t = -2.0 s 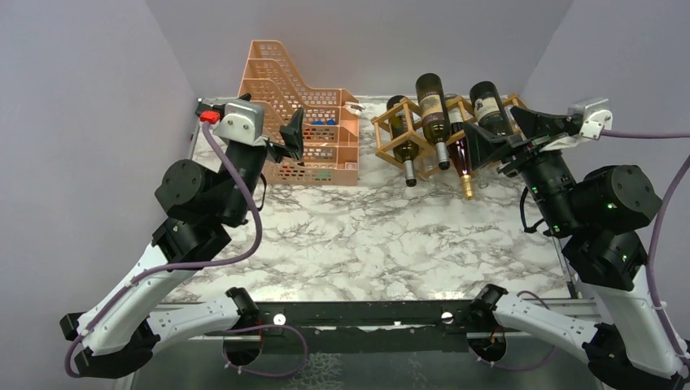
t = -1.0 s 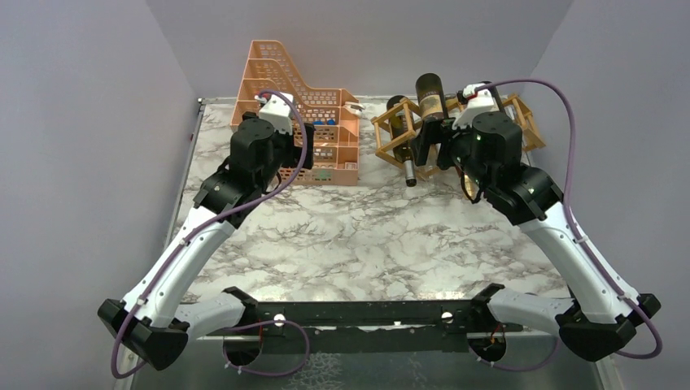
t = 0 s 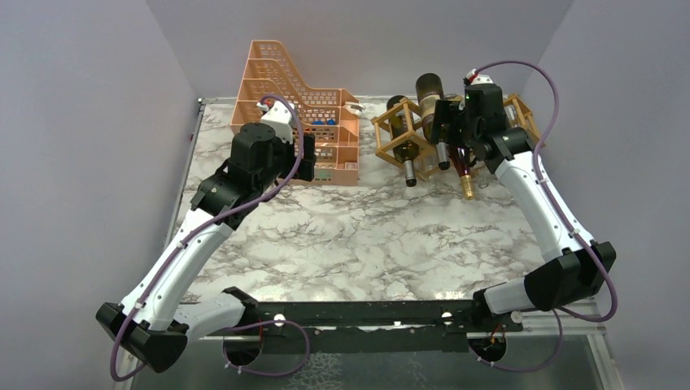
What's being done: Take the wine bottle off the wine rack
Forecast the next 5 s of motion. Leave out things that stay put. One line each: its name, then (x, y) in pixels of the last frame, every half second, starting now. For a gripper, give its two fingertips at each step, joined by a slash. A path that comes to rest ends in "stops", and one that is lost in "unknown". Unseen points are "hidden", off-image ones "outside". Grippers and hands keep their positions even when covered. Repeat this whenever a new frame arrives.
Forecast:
green wine bottle with tan label: (433, 114) (433, 114) (433, 114) (433, 112) (435, 113) (437, 116) (429, 112) (390, 118) (353, 175) (342, 209) (340, 216)
robot's left gripper: (278, 148)/(314, 156) (277, 140)/(313, 148) (277, 140)/(313, 149) (277, 137)/(314, 145) (278, 137)/(314, 145) (278, 137)/(314, 145) (282, 139)/(318, 146) (292, 142)/(326, 151) (322, 182)/(337, 217) (349, 195)/(348, 231) (353, 205)/(349, 240)
robot's right gripper: (431, 133)/(466, 135) (429, 145)/(460, 148) (424, 147)/(444, 149) (425, 149)/(435, 151) (424, 150)/(433, 151) (426, 157)/(435, 160) (421, 150)/(428, 151) (394, 160)/(400, 160) (372, 210)/(377, 208) (366, 237)/(371, 235) (363, 246)/(368, 243)

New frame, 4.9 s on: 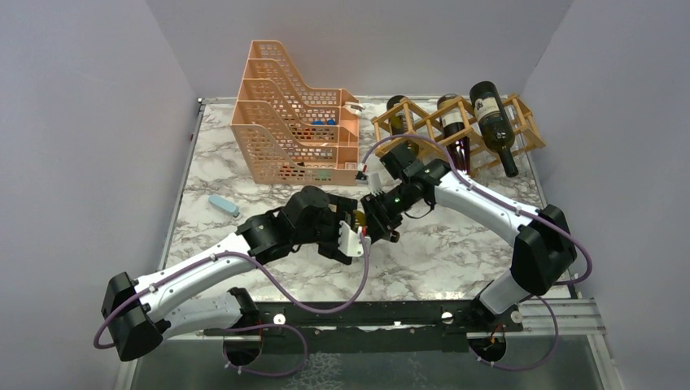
green wine bottle with tan label: (341, 215) (339, 218) (337, 219) (330, 221) (311, 218) (287, 193) (277, 182) (277, 180) (278, 183) stops
robot's left gripper: (353, 204)/(349, 239) (350, 209)/(346, 242) (352, 209)/(349, 242) (349, 213)/(348, 241) (340, 206)/(348, 234) (297, 175)/(322, 189) (259, 165)/(286, 165) (262, 161)/(289, 162) (263, 163)/(292, 164) (256, 159)/(289, 159) (246, 149)/(283, 152)
robot's right gripper: (364, 246)/(368, 242) (362, 249)/(366, 245) (362, 249)/(366, 246) (358, 248)/(366, 243) (362, 194)/(384, 181) (404, 147)/(436, 137) (405, 153)/(437, 145) (407, 162)/(439, 155) (407, 177)/(437, 170) (405, 182)/(433, 174) (405, 194)/(432, 187)

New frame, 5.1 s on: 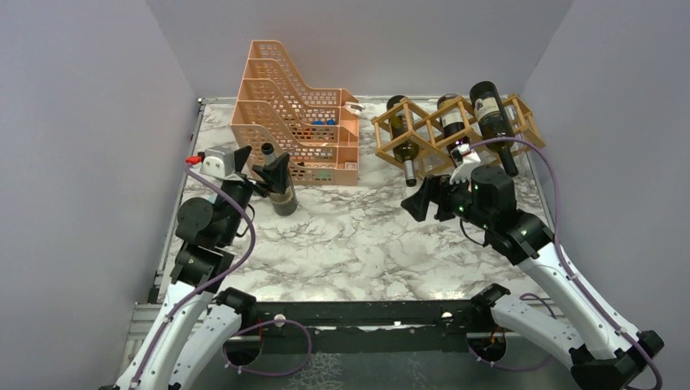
dark wine bottle with white label: (493, 122) (493, 122) (493, 122) (493, 122) (493, 122) (493, 122) (493, 120) (493, 118) (493, 121) (491, 115) (457, 109)
robot's left gripper: (253, 145)/(288, 152) (293, 121)/(322, 139) (355, 120)/(379, 144) (356, 140)/(379, 164) (364, 147)/(386, 173) (365, 150)/(389, 181) stops
robot's right gripper: (403, 202)/(429, 197) (411, 203)/(439, 203) (434, 184)/(468, 187) (461, 138)/(499, 145) (492, 127)/(527, 139) (488, 144)/(515, 154) (483, 148)/(500, 154) (486, 148)/(495, 151) (484, 152)/(491, 156) (483, 148)/(490, 152) (461, 138)/(467, 140)

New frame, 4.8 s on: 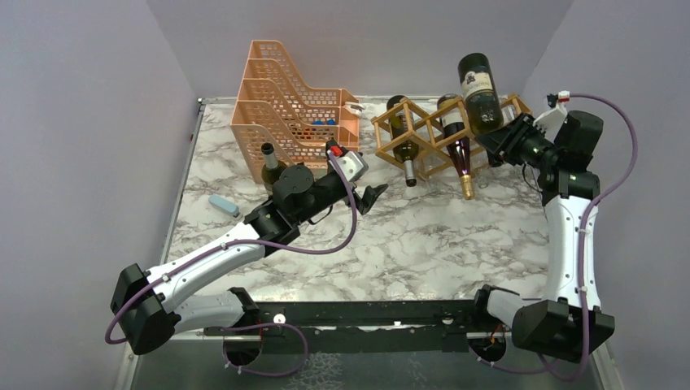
dark wine bottle with white label: (482, 101) (406, 124) (380, 166) (383, 193) (383, 206) (372, 208) (345, 214) (326, 211) (317, 194) stops
robot's left gripper: (363, 154)/(387, 183) (352, 160)/(372, 199) (361, 181)/(369, 222) (387, 199)/(381, 234) (402, 200)/(395, 232) (400, 200)/(396, 229) (367, 207)/(377, 235) (331, 180)/(357, 196) (309, 168)/(337, 174) (306, 172)/(334, 176) (304, 173)/(332, 174)
robot's right gripper: (476, 137)/(482, 141) (422, 161)/(426, 162) (397, 199)/(401, 199) (400, 223)/(405, 223) (403, 230)/(408, 230) (403, 231)/(411, 229) (410, 183)/(435, 174) (428, 176)/(456, 166) (428, 184)/(456, 176) (426, 188)/(454, 181) (425, 191)/(452, 184)

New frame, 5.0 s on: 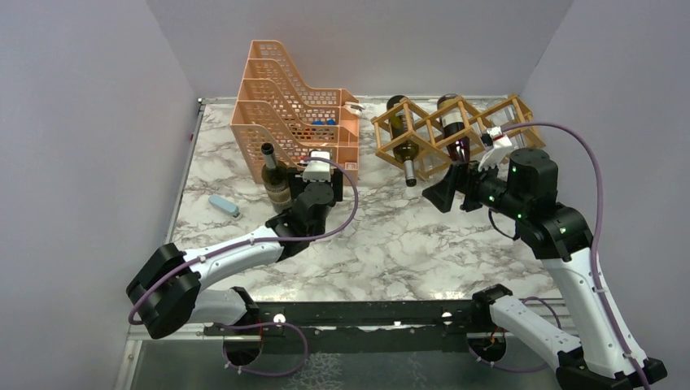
robot's left gripper: (304, 173)/(332, 174) (303, 175)/(330, 176) (300, 170)/(334, 171) (297, 153)/(334, 154) (314, 114)/(352, 138) (342, 153)/(367, 189) (323, 146)/(353, 177) stops
robot's right gripper: (424, 191)/(452, 184) (425, 192)/(452, 185) (425, 192)/(453, 185) (426, 194)/(454, 188) (427, 192)/(456, 188) (409, 190)/(436, 191) (400, 169)/(426, 171) (398, 167)/(412, 169) (395, 162)/(407, 165) (398, 163)/(406, 165) (402, 173)/(410, 174)

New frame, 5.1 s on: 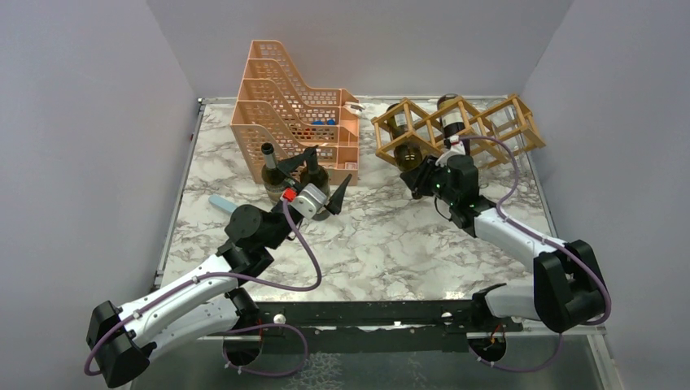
olive wine bottle with silver neck: (405, 145) (409, 154) (412, 165) (422, 184) (420, 200) (418, 216) (415, 232) (406, 240) (387, 245) (370, 215) (370, 198)
robot's left gripper: (319, 145)/(351, 173) (322, 147)/(353, 176) (324, 149)/(355, 178) (337, 158)/(364, 188) (391, 204)/(399, 242) (422, 226)/(416, 259) (442, 228)/(435, 255) (435, 231)/(430, 258) (406, 226)/(413, 255) (367, 182)/(391, 200) (366, 168)/(393, 178)
robot's right gripper: (403, 174)/(410, 176) (405, 183)/(413, 184) (411, 195)/(418, 197) (426, 215)/(434, 216) (430, 231)/(438, 231) (432, 254)/(440, 254) (433, 260)/(441, 259) (429, 254)/(447, 251) (454, 205)/(484, 201) (468, 196)/(500, 194) (472, 203)/(504, 200)

